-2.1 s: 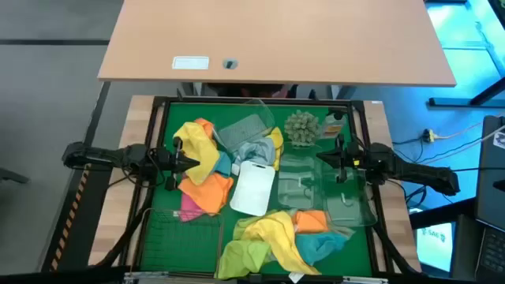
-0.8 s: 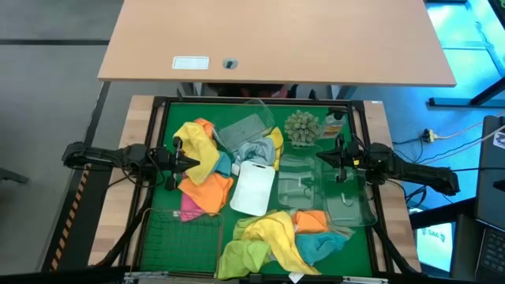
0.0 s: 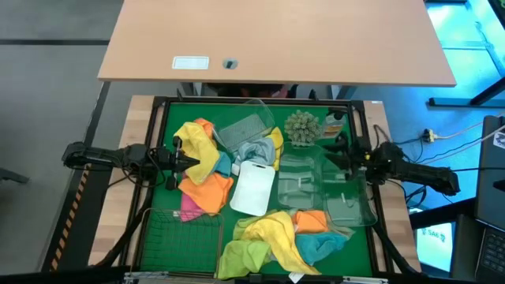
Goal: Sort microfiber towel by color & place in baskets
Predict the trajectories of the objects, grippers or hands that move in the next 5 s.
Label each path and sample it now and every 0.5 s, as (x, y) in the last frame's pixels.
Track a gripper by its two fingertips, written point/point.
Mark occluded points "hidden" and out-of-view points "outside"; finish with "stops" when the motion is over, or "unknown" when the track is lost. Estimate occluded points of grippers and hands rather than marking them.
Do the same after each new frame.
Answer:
yellow microfiber towel: (279, 241) (279, 241) (279, 241) (279, 241) (279, 241) (279, 241) (279, 241) (283, 234) (288, 222) (308, 195) (348, 178)
robot's right gripper: (325, 155)/(323, 147) (323, 161)/(316, 146) (295, 201)/(290, 186) (287, 230)/(283, 216) (284, 231)/(279, 218) (283, 232)/(279, 219) (282, 227)/(280, 223) (280, 225)/(280, 225) (288, 214)/(288, 214) (322, 182)/(322, 182) (358, 167)/(358, 167)

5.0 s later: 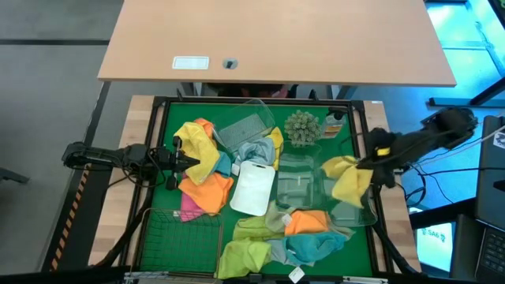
yellow microfiber towel: (348, 178) (346, 182) (344, 186) (344, 191) stops
robot's left gripper: (200, 162)/(200, 163) (200, 162)/(200, 163) (200, 162)/(200, 163) (199, 160)/(199, 161) (199, 156)/(199, 157) (198, 150)/(198, 154) (199, 146)/(201, 154) (204, 153)/(206, 160) (204, 154)/(206, 161) (205, 158)/(205, 160) (210, 153)/(210, 154)
robot's right gripper: (358, 167)/(358, 167) (359, 171)/(359, 171) (356, 175)/(356, 175) (348, 187)/(348, 186) (344, 192)/(347, 184) (348, 200)/(351, 189) (348, 200)/(351, 189) (342, 197)/(345, 186) (339, 198)/(342, 187) (338, 198)/(341, 186) (324, 195)/(326, 183)

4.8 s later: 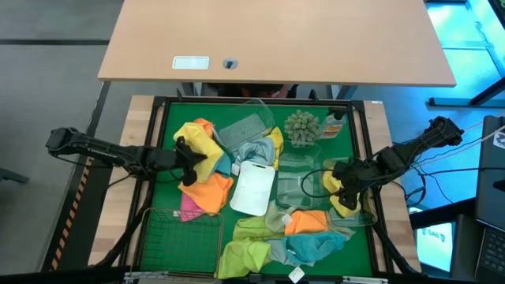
yellow microfiber towel: (200, 151) (206, 151) (213, 150) (221, 151) (238, 158) (249, 163) (252, 164) (286, 162) (325, 165) (337, 180) (343, 192)
robot's left gripper: (208, 157)/(208, 157) (212, 152)/(212, 152) (209, 144)/(209, 144) (222, 142)/(222, 142) (247, 150)/(247, 150) (258, 154)/(258, 154) (256, 153)/(256, 158) (256, 155)/(256, 161) stops
robot's right gripper: (335, 195)/(338, 183) (305, 188)/(305, 173) (287, 173)/(289, 156) (263, 159)/(266, 144) (253, 161)/(255, 145) (252, 162)/(253, 152) (257, 157)/(257, 156) (292, 152)/(292, 151) (327, 152)/(327, 152) (343, 173)/(343, 172) (335, 192)/(335, 191)

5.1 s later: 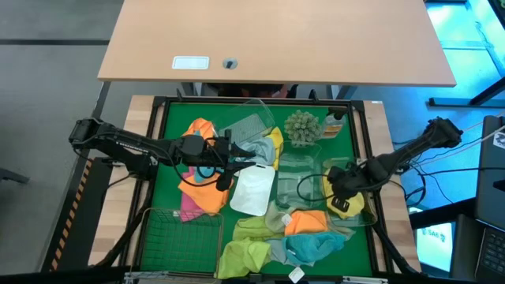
robot's left gripper: (255, 157)/(255, 163) (255, 167)/(254, 174) (246, 197)/(243, 204) (246, 216)/(243, 223) (252, 233)/(249, 239) (246, 241)/(244, 247) (246, 239)/(244, 246) (255, 237)/(252, 248) (248, 240)/(245, 250) (249, 242)/(247, 247) (252, 246)/(252, 246)
robot's right gripper: (336, 192)/(336, 191) (337, 192)/(338, 191) (337, 196)/(340, 189) (340, 201)/(343, 193) (335, 203)/(337, 195) (331, 201)/(334, 193) stops

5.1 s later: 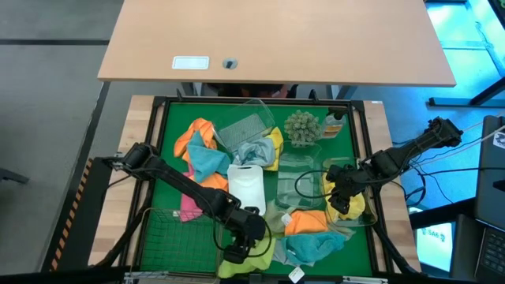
lime green microfiber towel: (249, 256) (257, 240) (240, 225) (205, 221) (190, 234) (181, 235) (180, 235) (184, 237) stops
robot's left gripper: (254, 246)/(254, 247) (257, 238)/(257, 238) (233, 220)/(233, 220) (194, 221)/(194, 221) (184, 233)/(184, 233) (178, 233)/(178, 233) (180, 231)/(180, 234) (185, 228)/(186, 236) (186, 231)/(187, 238) stops
robot's right gripper: (329, 201)/(332, 193) (329, 201)/(332, 193) (329, 201)/(332, 193) (328, 199)/(331, 191) (328, 200)/(331, 191) (323, 204)/(325, 196) (303, 208)/(302, 199) (287, 219)/(285, 208) (277, 212)/(276, 201) (274, 210)/(273, 199) (282, 216)/(281, 205)

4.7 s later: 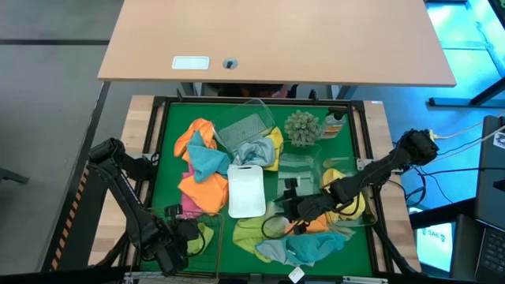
robot's left gripper: (187, 233)/(188, 240) (187, 233)/(188, 240) (187, 233)/(188, 240) (188, 234)/(189, 242) (187, 235)/(188, 243) (198, 240)/(198, 248) (222, 220)/(223, 228) (251, 214)/(252, 222) (262, 213)/(263, 224) (273, 211)/(274, 224) (279, 206)/(280, 213)
robot's right gripper: (275, 213)/(274, 203) (287, 222)/(286, 210) (285, 221)/(284, 211) (286, 222)/(285, 212) (287, 221)/(287, 220) (283, 223)/(283, 223) (278, 219)/(278, 219) (279, 218)/(279, 218) stops

